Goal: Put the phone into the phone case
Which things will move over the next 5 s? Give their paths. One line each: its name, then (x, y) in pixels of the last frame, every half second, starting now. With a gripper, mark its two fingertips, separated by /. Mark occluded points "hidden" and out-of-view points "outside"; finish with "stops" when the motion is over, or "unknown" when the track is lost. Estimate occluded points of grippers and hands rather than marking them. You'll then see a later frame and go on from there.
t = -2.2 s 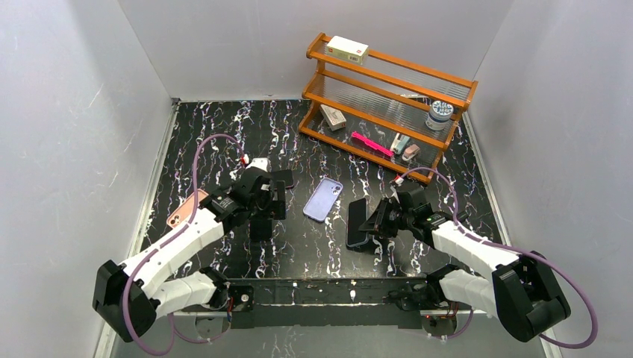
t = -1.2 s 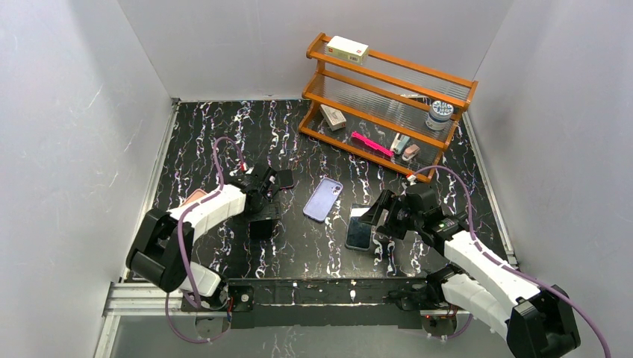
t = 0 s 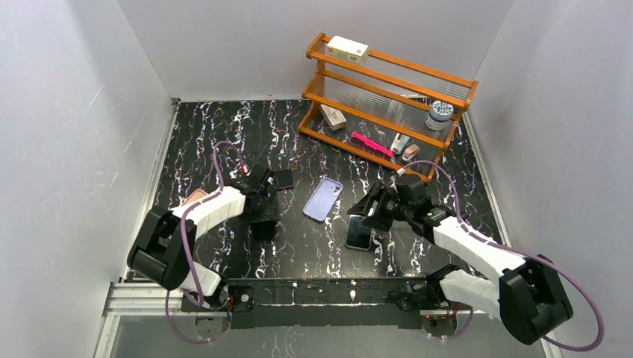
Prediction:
lavender phone case: (322, 199) (322, 199) (321, 198) (319, 196) (320, 202) (324, 219) (327, 227) stops
black phone: (263, 221) (269, 223) (274, 224) (277, 225) (280, 226) (282, 226) (284, 225) (289, 217) (290, 213) (296, 217) (315, 223)
robot's left gripper: (253, 223)/(274, 220) (258, 225)/(278, 221) (264, 225)/(284, 220) (268, 227)/(288, 222) (271, 230)/(290, 224) (271, 231)/(290, 225) (276, 231)/(294, 224) (282, 225)/(298, 216) (284, 223)/(298, 213) (281, 225)/(300, 212) (283, 221)/(303, 211)
robot's right gripper: (349, 211)/(361, 222) (337, 205)/(346, 214) (326, 202)/(334, 209) (321, 207)/(324, 209) (324, 211)/(324, 211) (335, 231)/(335, 231) (326, 226)/(336, 228) (303, 229)/(312, 230) (293, 227)/(298, 228) (297, 226)/(297, 226) (321, 229)/(321, 229)

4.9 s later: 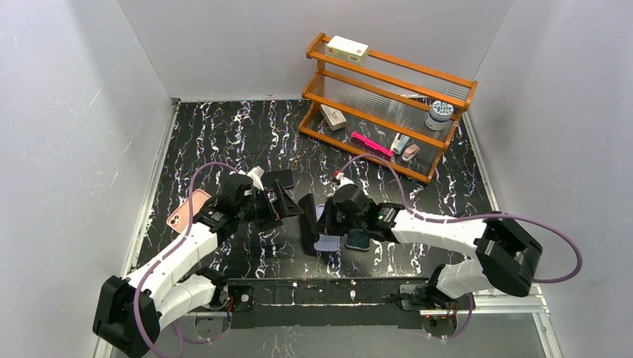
black phone: (309, 223) (328, 223) (329, 223) (327, 223) (322, 223) (319, 224) stops
robot's left gripper: (282, 222)/(303, 210) (286, 223)/(304, 214) (293, 224)/(308, 216) (307, 232)/(317, 226) (311, 234)/(320, 229) (307, 236)/(315, 232) (301, 224)/(311, 219) (299, 224)/(308, 219) (301, 221)/(310, 215) (306, 221)/(312, 217) (303, 225)/(306, 223)
robot's right gripper: (315, 230)/(315, 230) (334, 235)/(334, 235) (334, 234)/(334, 234) (333, 234)/(333, 234) (327, 235)/(327, 235) (323, 236)/(323, 236) (325, 243)/(331, 245) (325, 227)/(338, 230) (320, 221)/(336, 225) (320, 223)/(337, 229) (312, 218)/(327, 226)

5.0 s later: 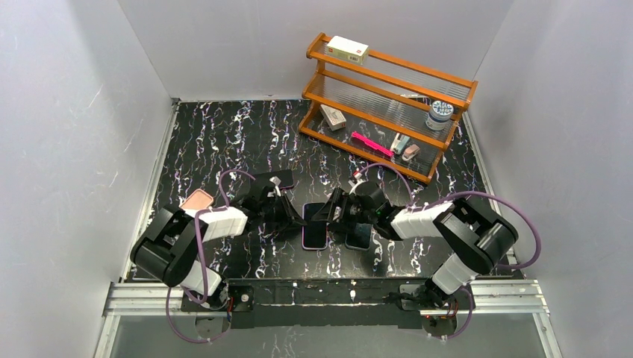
lavender phone case: (315, 226) (311, 225) (310, 224) (310, 225) (311, 225) (313, 223) (316, 213) (318, 206) (316, 205) stops
black phone: (315, 225) (311, 224) (310, 223) (310, 224) (311, 225) (313, 223) (316, 213) (318, 206) (316, 205) stops
robot's left gripper: (303, 225)/(306, 223) (300, 227)/(302, 225) (298, 228)/(302, 226) (298, 228)/(302, 226) (299, 229)/(303, 227) (295, 226)/(307, 218) (306, 211)/(313, 202) (311, 208)/(314, 203) (312, 205)/(313, 203) (310, 203)/(310, 202) (309, 200)/(309, 200)
robot's right gripper: (312, 218)/(326, 226) (310, 217)/(320, 224) (311, 221)/(316, 226) (315, 224)/(316, 225) (313, 226)/(316, 229) (319, 224)/(319, 225) (325, 210)/(325, 210) (322, 211)/(322, 211) (320, 208)/(320, 208) (319, 213)/(322, 215) (323, 222)/(323, 222)

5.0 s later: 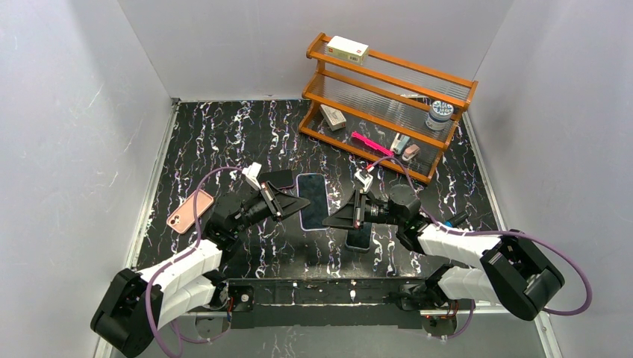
lavender phone case: (313, 202) (313, 207) (315, 214) (317, 221) (318, 222) (319, 220) (320, 219) (320, 216) (318, 217) (320, 222) (318, 225)
black phone: (313, 202) (313, 207) (315, 214) (317, 221) (318, 222) (319, 220) (320, 219) (320, 216) (318, 217) (320, 222) (318, 225)
robot's left gripper: (309, 201)/(309, 200) (309, 207)/(310, 206) (313, 217)/(313, 217) (313, 221)/(314, 221) (314, 221)/(314, 221) (316, 219)/(316, 219) (316, 218)/(316, 218) (316, 216)/(317, 215) (310, 218)/(312, 216) (316, 221)/(318, 219) (301, 219)/(312, 213)
robot's right gripper: (323, 222)/(323, 222) (322, 221)/(325, 226) (324, 215)/(329, 215) (328, 210)/(330, 210) (330, 206)/(331, 206) (331, 205)/(333, 205) (330, 201)/(330, 201) (333, 201)/(333, 201) (336, 196)/(348, 200) (340, 195)/(355, 199) (343, 205)/(349, 207)

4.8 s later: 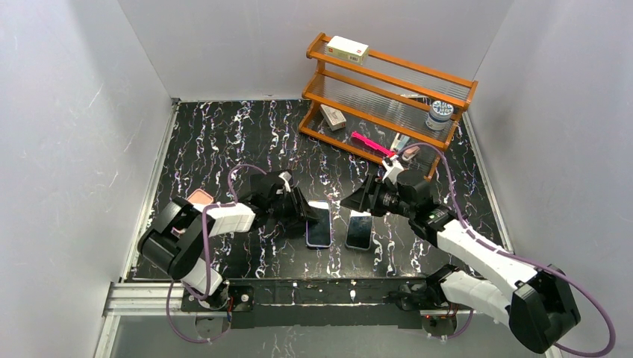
robot's left gripper: (308, 221)/(317, 216) (296, 215)/(307, 209) (302, 212)/(308, 209) (305, 215)/(308, 213) (304, 215)/(307, 213) (297, 209)/(306, 205) (305, 195)/(314, 196) (309, 206)/(315, 208) (312, 208)/(313, 209) (305, 205)/(312, 207) (307, 208)/(308, 208)
robot's right gripper: (342, 202)/(354, 204) (334, 201)/(339, 203) (320, 205)/(334, 209) (318, 203)/(327, 210) (316, 206)/(323, 212) (323, 204)/(323, 204) (329, 219)/(329, 219) (325, 221)/(326, 221) (323, 220)/(324, 220) stops

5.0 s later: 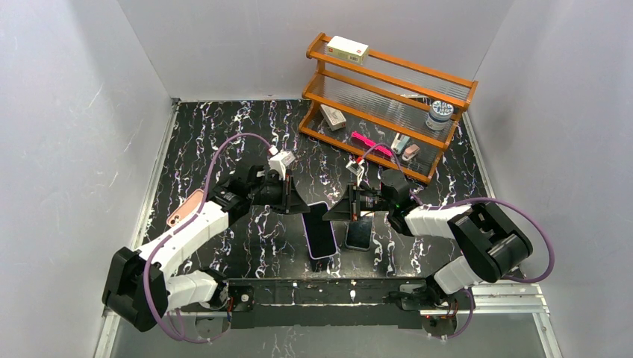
dark phone with purple rim: (272, 181) (272, 181) (272, 181) (272, 181) (272, 181) (272, 181) (273, 184) (276, 191) (279, 197) stops
robot's left gripper: (306, 208)/(309, 208) (278, 191)/(304, 193) (261, 194)/(290, 194) (263, 194)/(291, 194) (264, 188)/(292, 188) (259, 177)/(286, 174) (259, 170)/(284, 165) (261, 184)/(283, 179) (269, 207)/(286, 198) (266, 199)/(276, 189) (270, 199)/(274, 195)
robot's right gripper: (323, 216)/(323, 216) (323, 210)/(323, 210) (325, 207)/(327, 208) (331, 210)/(338, 212) (330, 216)/(334, 218) (328, 221)/(334, 224) (326, 212)/(343, 218) (321, 201)/(339, 206) (311, 201)/(324, 206) (292, 192)/(304, 196) (289, 193)/(298, 196)

